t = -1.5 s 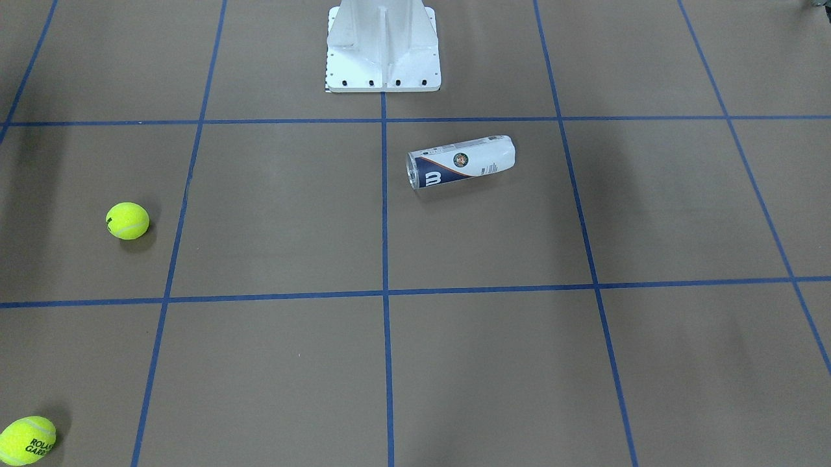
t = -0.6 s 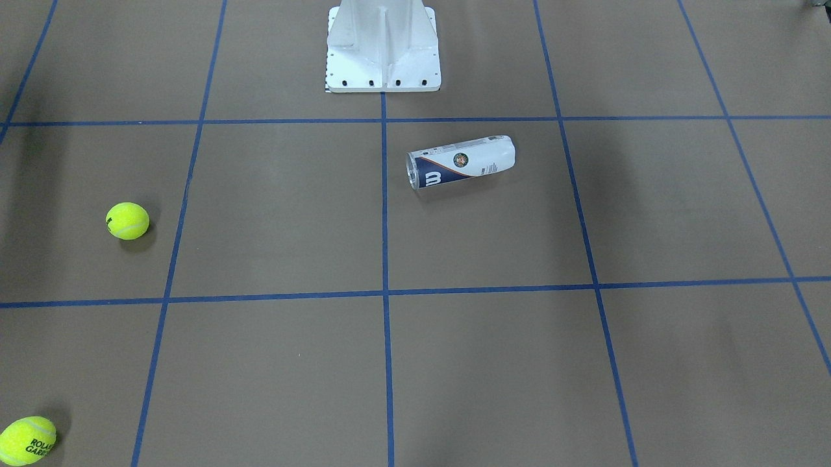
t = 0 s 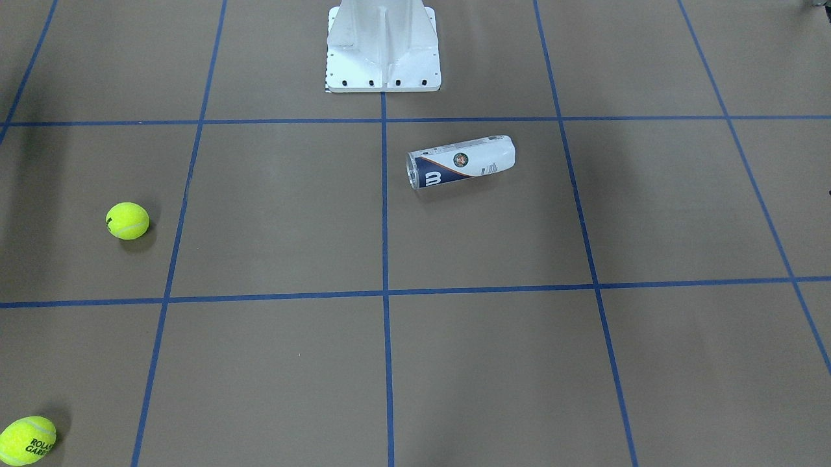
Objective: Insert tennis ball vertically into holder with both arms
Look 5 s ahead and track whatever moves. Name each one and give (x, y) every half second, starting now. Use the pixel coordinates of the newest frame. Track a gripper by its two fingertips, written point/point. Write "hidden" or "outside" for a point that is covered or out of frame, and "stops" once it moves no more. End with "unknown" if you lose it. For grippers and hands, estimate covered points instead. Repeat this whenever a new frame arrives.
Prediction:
robot's left gripper: outside outside/(813, 200) (801, 225)/(758, 204) (652, 249)/(612, 212) (506, 224)/(482, 180) (430, 209)/(416, 165) (400, 191)/(387, 149) (406, 188)/(395, 149) (417, 188)/(406, 150) (418, 186)/(408, 150) (420, 190)/(411, 154)

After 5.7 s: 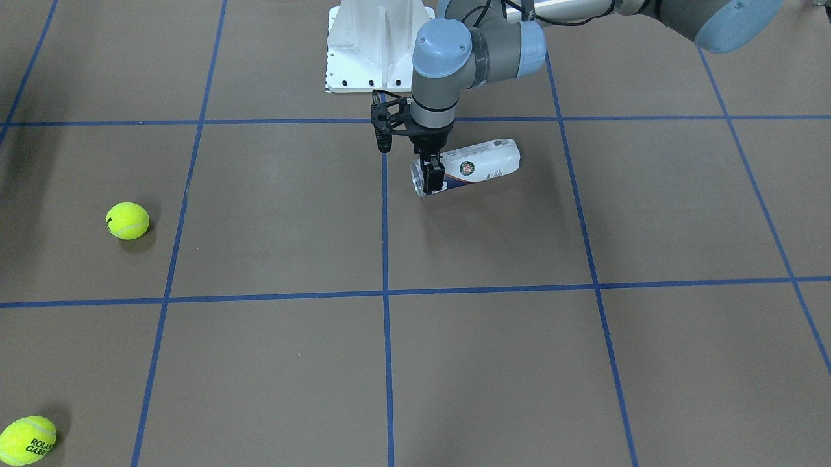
clear tennis ball can: (466, 166) (465, 164) (464, 163) (464, 164) (465, 166) (466, 169) (442, 158) (407, 147) (360, 176) stops
robot's left gripper: (427, 191)/(419, 155) (423, 186)/(414, 151) (425, 187)/(413, 153) (427, 189)/(412, 156) (425, 194)/(410, 160) (425, 198)/(413, 170) (411, 179)/(399, 150) (366, 154)/(348, 122) (350, 178)/(328, 141) (365, 184)/(343, 147) (361, 173)/(340, 137)
robot's right gripper: outside outside outside outside outside outside outside outside outside (53, 197)/(2, 210) (108, 201)/(58, 212)

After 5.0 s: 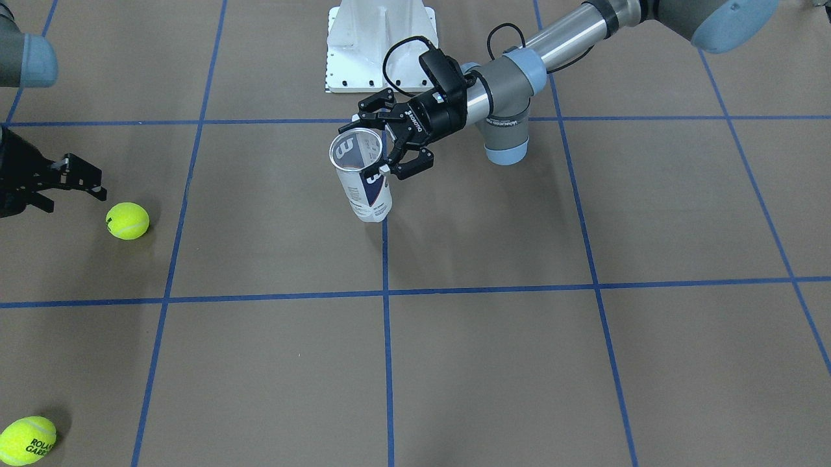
yellow tennis ball: (127, 221) (127, 221) (127, 221) (126, 221) (166, 216) (208, 210) (248, 197) (288, 176) (323, 156) (347, 143) (358, 148)
robot's right gripper: (105, 201)/(55, 212) (138, 214)/(88, 223) (150, 223)/(103, 231) (145, 224)/(110, 230) (171, 227)/(135, 233) (233, 223)/(194, 227) (280, 198)/(241, 200) (328, 171)/(289, 173) (360, 154)/(323, 157) (378, 143)/(341, 146) (385, 138)/(334, 141)

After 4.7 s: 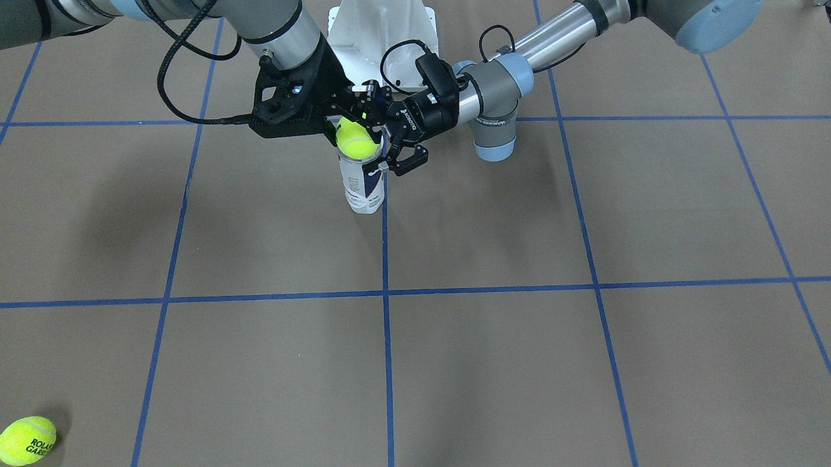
yellow tennis ball: (357, 137) (359, 154) (360, 171) (362, 187) stops
yellow Roland Garros tennis ball: (27, 440) (27, 440) (27, 440) (27, 440) (27, 440) (27, 440) (27, 440) (25, 441) (22, 441) (20, 442) (66, 383)
robot's right gripper: (381, 141)/(344, 144) (385, 138)/(333, 141) (355, 147)/(303, 148) (256, 208)/(201, 206) (121, 320)/(59, 317) (46, 402)/outside (35, 448)/outside (43, 452)/outside (47, 454)/outside (45, 454)/outside (52, 455)/(11, 447)

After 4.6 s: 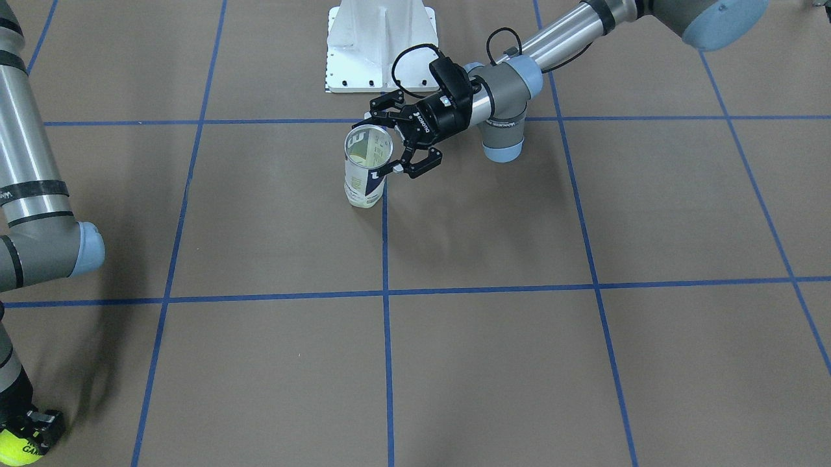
yellow Roland Garros tennis ball: (19, 442) (73, 375) (126, 307) (190, 233) (281, 147) (312, 134) (343, 120) (356, 126) (357, 143) (359, 159) (360, 166)
robot's left gripper: (376, 172)/(353, 133) (376, 172)/(353, 133) (372, 169)/(349, 130) (364, 161)/(343, 121) (361, 157)/(340, 117) (361, 156)/(340, 117) (360, 156)/(339, 116) (360, 156)/(339, 116) (360, 155)/(339, 116) (361, 152)/(338, 110) (392, 142)/(365, 97)
robot's right gripper: (45, 454)/outside (56, 454)/(15, 445) (120, 354)/(82, 341) (227, 229)/(193, 217) (305, 152)/(272, 144) (360, 119)/(328, 113) (375, 128)/(342, 122) (374, 132)/(335, 124) (373, 129)/(330, 120) (339, 145)/(294, 133) (289, 174)/(242, 162)

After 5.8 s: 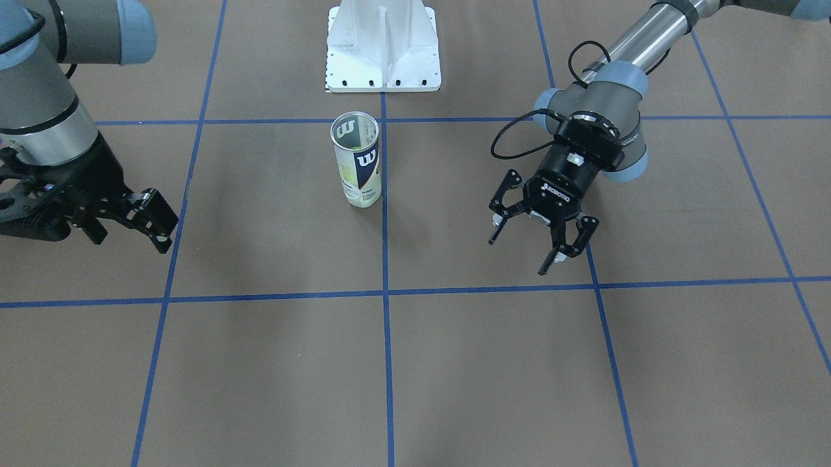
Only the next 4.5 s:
robot's left gripper: (540, 270)/(490, 240) (662, 353)/(608, 337) (767, 346)/(722, 339) outside/(788, 308) outside outside outside outside/(827, 183) outside outside
robot's right gripper: (168, 252)/(107, 244) (51, 295)/outside outside outside outside outside outside outside outside outside

